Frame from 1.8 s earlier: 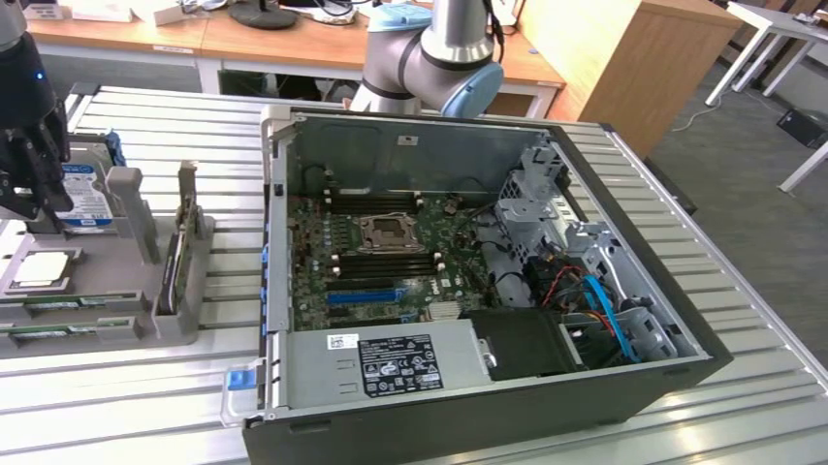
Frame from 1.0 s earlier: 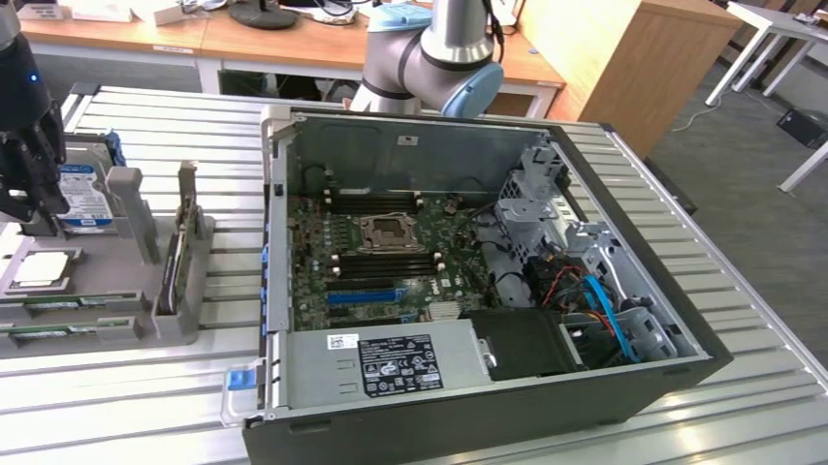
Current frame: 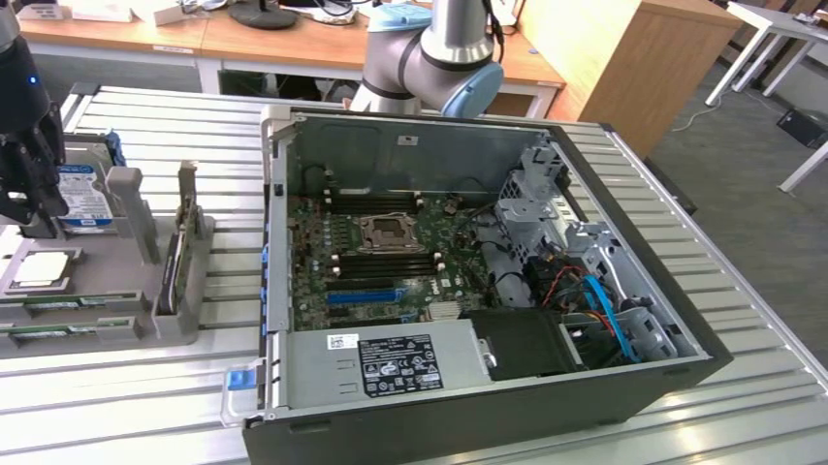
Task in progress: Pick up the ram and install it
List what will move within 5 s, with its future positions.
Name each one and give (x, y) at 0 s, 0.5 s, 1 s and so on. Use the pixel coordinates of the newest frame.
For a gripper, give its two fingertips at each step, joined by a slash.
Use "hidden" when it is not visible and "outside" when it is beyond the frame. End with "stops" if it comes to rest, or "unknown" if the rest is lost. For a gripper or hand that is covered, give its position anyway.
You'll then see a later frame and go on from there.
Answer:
black robot gripper: (49, 236)/(62, 213) (48, 239)/(61, 216) (48, 242)/(61, 218) (49, 244)/(62, 221) (50, 247)/(63, 223) (51, 249)/(64, 226) (52, 251)/(65, 228) (54, 254)/(67, 230) stops

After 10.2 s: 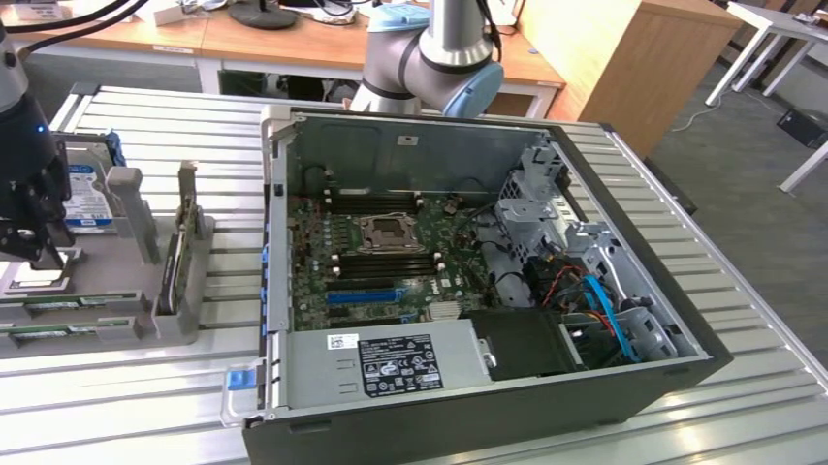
black robot gripper: (54, 269)/(69, 245) (54, 270)/(68, 247) (53, 272)/(67, 249) (51, 277)/(65, 253) (50, 280)/(64, 256) (49, 282)/(63, 257) stops

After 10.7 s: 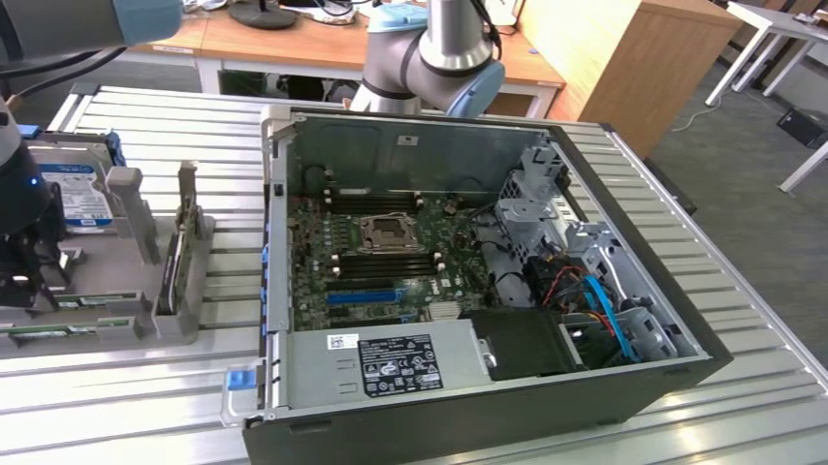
black robot gripper: (50, 307)/(63, 283) (46, 314)/(60, 288) (45, 317)/(60, 291) (45, 318)/(60, 292) (48, 320)/(62, 294) (50, 322)/(63, 295) (51, 324)/(64, 297) (53, 325)/(66, 300) (55, 327)/(67, 302) stops

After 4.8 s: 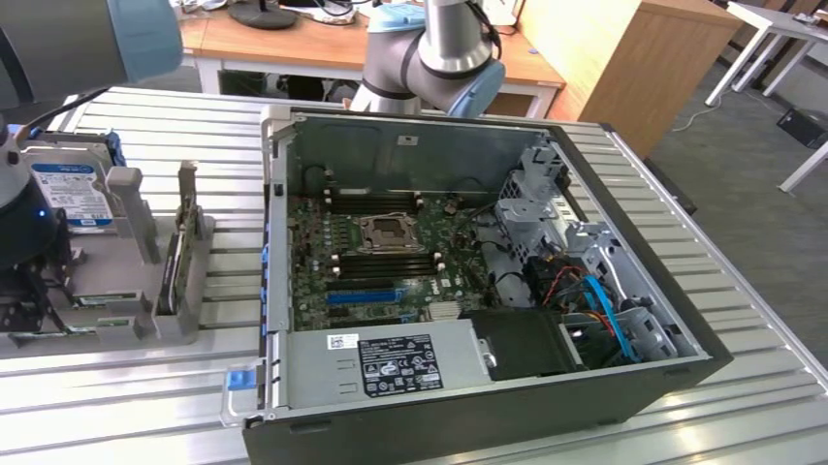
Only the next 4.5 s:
black robot gripper: (57, 331)/(70, 305) (58, 333)/(71, 307) (59, 335)/(72, 309) (60, 336)/(73, 311) (62, 338)/(74, 312) (64, 338)/(76, 313) (67, 338)/(78, 313) stops

